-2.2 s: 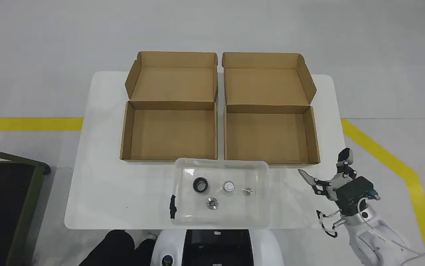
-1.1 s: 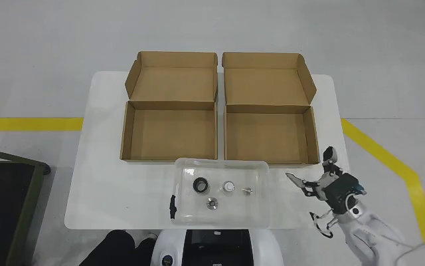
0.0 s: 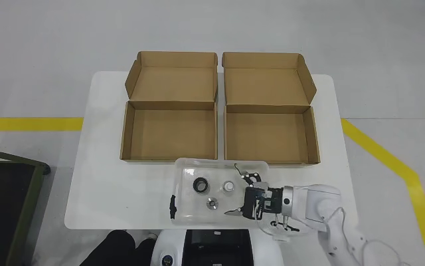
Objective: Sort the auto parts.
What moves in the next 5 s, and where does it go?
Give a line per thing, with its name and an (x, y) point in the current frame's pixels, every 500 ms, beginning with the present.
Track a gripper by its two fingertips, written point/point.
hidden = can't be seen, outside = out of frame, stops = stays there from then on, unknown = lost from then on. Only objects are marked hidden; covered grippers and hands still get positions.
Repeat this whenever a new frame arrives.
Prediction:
white spray bottle: (228, 188) (228, 188) (228, 188) (230, 174) (232, 160) (238, 149) (246, 138) (254, 128) (249, 129) (235, 138) (242, 131)
robot's right gripper: (226, 216)/(233, 167) (225, 208)/(230, 171) (223, 197)/(226, 178) (222, 194)/(225, 179) (225, 178)/(228, 161) (228, 156)/(233, 134) (248, 133)/(260, 105) (258, 136)/(268, 105) (228, 148)/(235, 126) (229, 143)/(235, 129) (236, 135)/(242, 124)

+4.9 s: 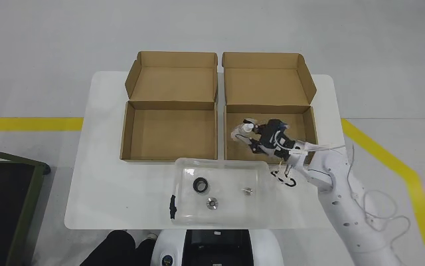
small metal part with yellowish end: (248, 191) (248, 191) (248, 191) (248, 191) (248, 191) (248, 191) (248, 191) (248, 191) (248, 191) (241, 188) (227, 183)
robot's right gripper: (236, 135)/(242, 124) (237, 133)/(243, 123) (236, 136)/(243, 123) (233, 145)/(254, 110) (232, 175)/(249, 127) (241, 208)/(245, 159) (248, 215)/(245, 170) (247, 208)/(244, 174) (247, 198)/(244, 179) (241, 192)/(241, 186) (225, 188)/(225, 181)

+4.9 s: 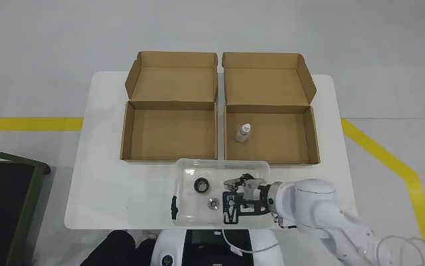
small metal part with yellowish end: (229, 186) (219, 172) (213, 149) (220, 119) (228, 110) (233, 130) (246, 138) (262, 141) hidden hidden hidden
robot's right gripper: (228, 190)/(228, 183) (215, 176)/(217, 168) (208, 156)/(212, 145) (217, 124)/(224, 111) (228, 115)/(235, 103) (225, 140)/(229, 130) (256, 143)/(260, 136) (258, 144)/(261, 138) (257, 142)/(259, 136) (254, 140)/(256, 134) (248, 142)/(255, 125)

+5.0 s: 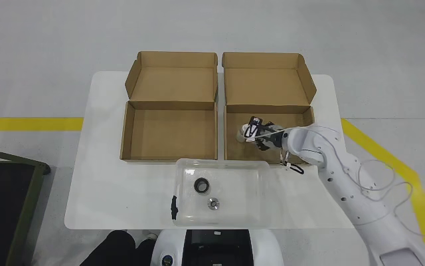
silver metal bushing: (213, 203) (213, 203) (213, 203) (213, 203) (213, 203) (213, 203) (213, 203) (213, 203) (210, 197) (212, 175) (223, 143)
robot's right gripper: (248, 142)/(255, 125) (249, 151)/(265, 115) (240, 179)/(252, 130) (228, 211)/(230, 164) (226, 211)/(225, 180) (219, 216)/(216, 191) (212, 218)/(209, 196) (210, 211)/(209, 197) (208, 207)/(206, 192) (203, 185)/(205, 168) (213, 151)/(221, 130)

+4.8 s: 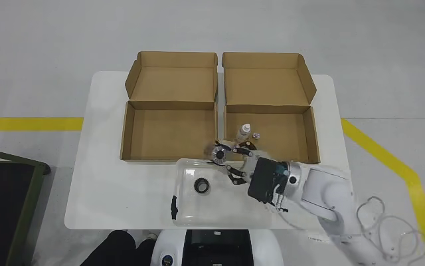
silver metal bushing: (216, 154) (232, 126) (247, 112) (236, 117) (216, 131) (192, 142) (177, 146) hidden hidden hidden hidden
robot's right gripper: (208, 162)/(214, 143) (221, 136)/(233, 112) (237, 122)/(255, 93) (238, 122)/(255, 95) (207, 138)/(217, 118) (184, 150)/(190, 133) (171, 155)/(174, 140) (167, 147)/(171, 135) (167, 148)/(170, 136) (167, 151)/(173, 130) (162, 160)/(173, 118)

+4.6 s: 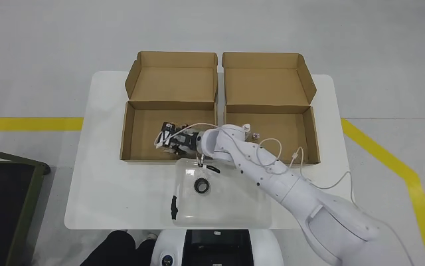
black cylindrical sleeve: (202, 186) (202, 186) (202, 186) (202, 186) (202, 186) (199, 187) (197, 188) (196, 185) (198, 177) (210, 157) (222, 137)
robot's right gripper: (165, 153)/(174, 125) (163, 165)/(173, 121) (176, 201)/(180, 149) (192, 216)/(192, 166) (198, 217)/(197, 170) (196, 208)/(196, 173) (194, 197)/(195, 179) (191, 195)/(192, 176) (192, 191)/(194, 168) (202, 171)/(209, 143) (227, 137)/(243, 104)

